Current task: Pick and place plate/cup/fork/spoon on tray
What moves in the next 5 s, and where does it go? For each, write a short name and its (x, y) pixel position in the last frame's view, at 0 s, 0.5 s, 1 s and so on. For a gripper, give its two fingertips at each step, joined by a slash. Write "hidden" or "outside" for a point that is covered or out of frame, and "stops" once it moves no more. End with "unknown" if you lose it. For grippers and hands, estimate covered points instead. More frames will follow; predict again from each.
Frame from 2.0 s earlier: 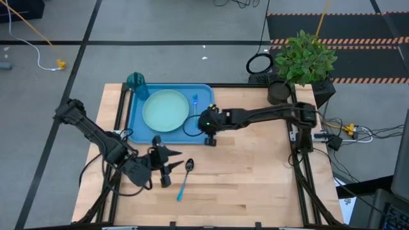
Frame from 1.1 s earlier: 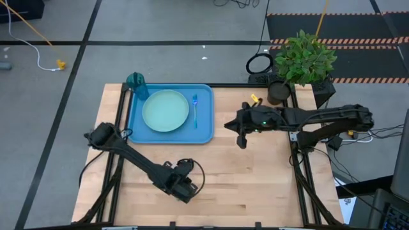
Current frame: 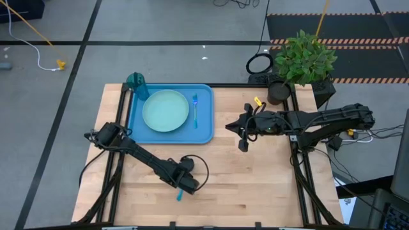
spoon with teal handle: (185, 179) (186, 174) (189, 155) (189, 133) (197, 129) (204, 125) (205, 128) (208, 126) (210, 128) stops
robot's left gripper: (184, 172)/(188, 176) (191, 177)/(191, 177) (193, 149)/(193, 149) (196, 123)/(197, 124) (201, 118)/(201, 118) (209, 118)/(210, 119) (209, 119)/(209, 119) (199, 125)/(202, 130) (194, 143)/(197, 148) (203, 137)/(206, 145) (209, 138)/(210, 143)
robot's right gripper: (227, 126)/(227, 125) (226, 125)/(226, 125) (221, 124)/(222, 124) (211, 128)/(212, 124) (201, 134)/(202, 128) (197, 137)/(198, 131) (198, 131)/(198, 131) (203, 132)/(203, 132) (207, 139)/(207, 139) stops

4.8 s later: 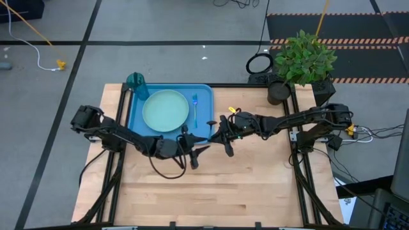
spoon with teal handle: (211, 130) (212, 131) (212, 133) (210, 129) (204, 122) (199, 117) stops
robot's left gripper: (208, 139)/(210, 146) (210, 139)/(211, 143) (212, 141)/(212, 142) (211, 139)/(211, 140) (203, 131)/(203, 131) (200, 126)/(200, 126) stops
robot's right gripper: (207, 140)/(207, 140) (207, 142)/(207, 142) (207, 143)/(207, 143) (210, 141)/(210, 138) (213, 125)/(215, 120) (205, 116)/(209, 112) (197, 118)/(201, 114) (196, 116)/(199, 113) stops

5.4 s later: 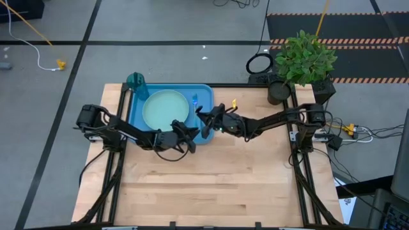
spoon with teal handle: (197, 118) hidden hidden (203, 111) stops
robot's left gripper: (198, 129)/(200, 131) (187, 124)/(190, 128) (178, 125)/(180, 130) stops
robot's right gripper: (198, 113)/(198, 113) (201, 105)/(201, 105) (201, 100)/(201, 100) (199, 106)/(199, 106) (202, 104)/(202, 104) (203, 103)/(203, 103) (203, 104)/(204, 104) (202, 104)/(205, 104) (198, 107)/(201, 106) (202, 127)/(202, 127) (205, 127)/(205, 127)

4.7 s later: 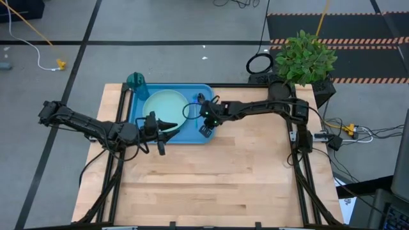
robot's left gripper: (178, 125)/(180, 130) (178, 125)/(180, 131) (178, 125)/(180, 130) (178, 125)/(180, 131) (168, 136)/(168, 136) (169, 140)/(169, 140) (170, 141)/(170, 141) (171, 138)/(171, 139) stops
robot's right gripper: (205, 123)/(205, 123) (204, 127)/(204, 127) (204, 127)/(204, 127) (204, 126)/(204, 126) (210, 144)/(210, 144) (233, 150)/(233, 150) (245, 148)/(245, 148) (254, 148)/(254, 148) (257, 143)/(257, 143) (256, 138)/(256, 138) (255, 136)/(255, 136)

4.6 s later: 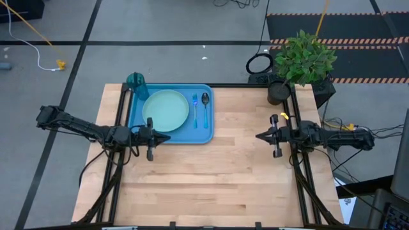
robot's left gripper: (171, 138)/(171, 138) (171, 136)/(171, 136) (171, 135)/(171, 136) (169, 140)/(169, 141) (166, 140)/(166, 140) (167, 139)/(167, 139) (164, 141)/(164, 141) (159, 132)/(159, 132) stops

